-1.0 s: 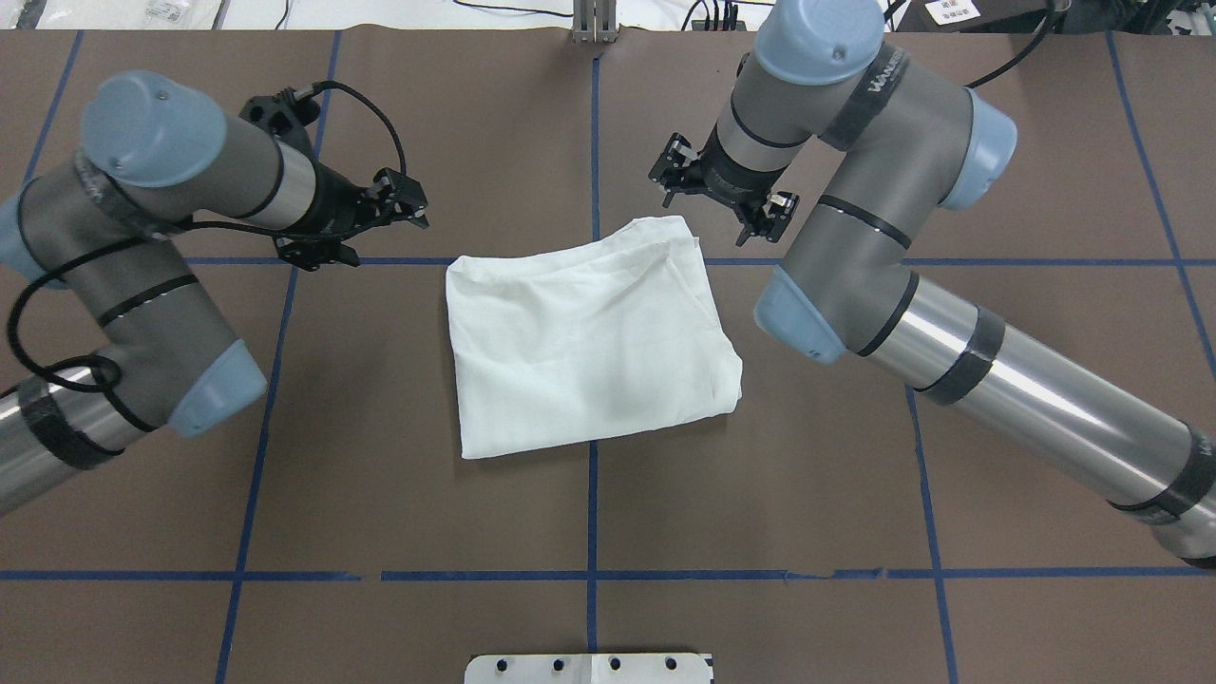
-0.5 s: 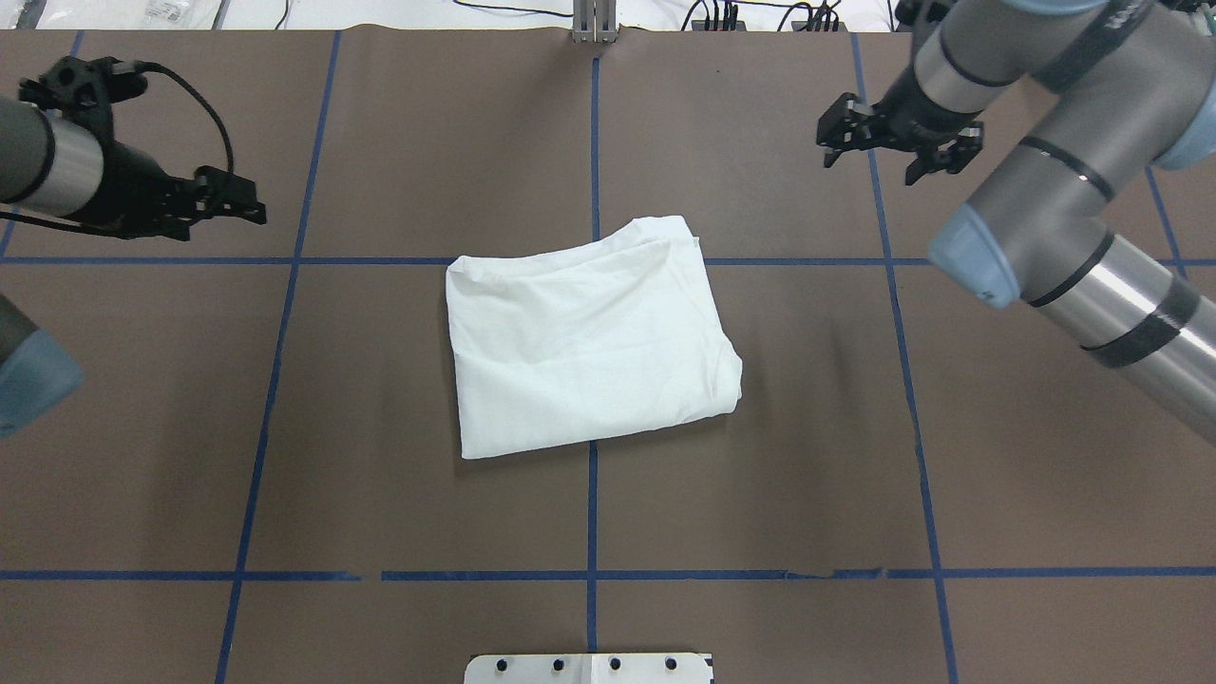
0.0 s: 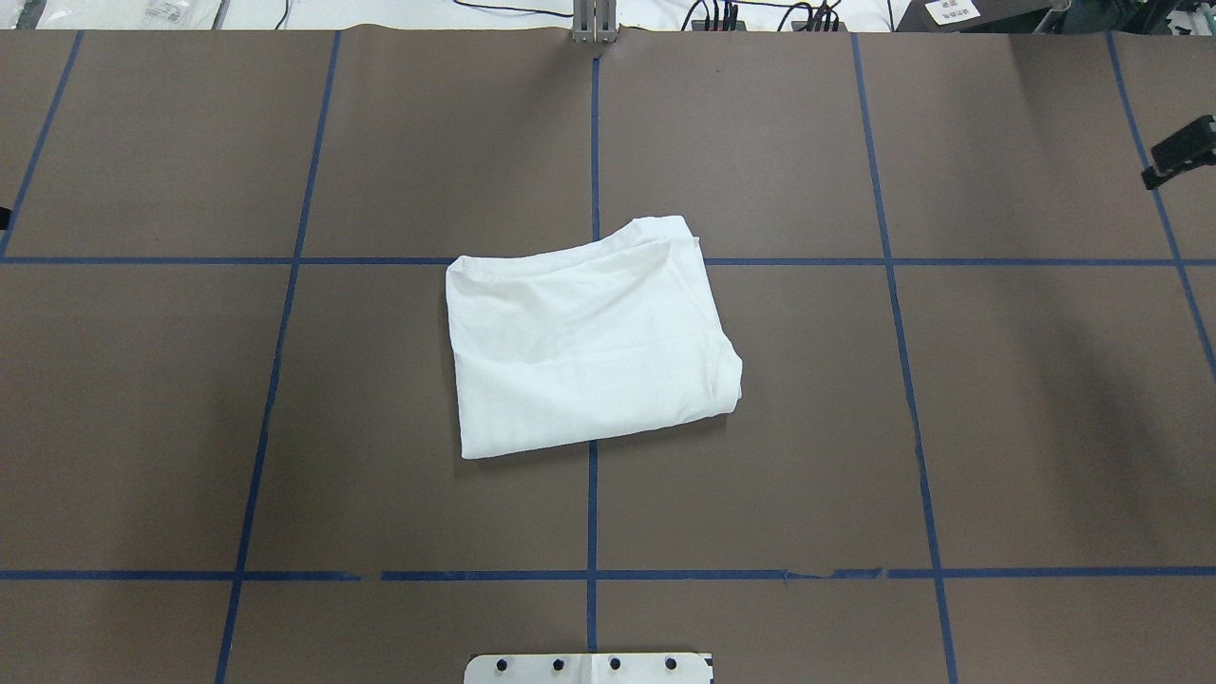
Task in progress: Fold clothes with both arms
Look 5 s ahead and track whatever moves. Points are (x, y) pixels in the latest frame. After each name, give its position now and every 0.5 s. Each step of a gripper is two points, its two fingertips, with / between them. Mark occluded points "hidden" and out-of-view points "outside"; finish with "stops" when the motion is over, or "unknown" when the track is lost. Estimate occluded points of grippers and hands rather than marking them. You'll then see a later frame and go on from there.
robot's right gripper: (1153, 185)/outside outside outside outside outside stops

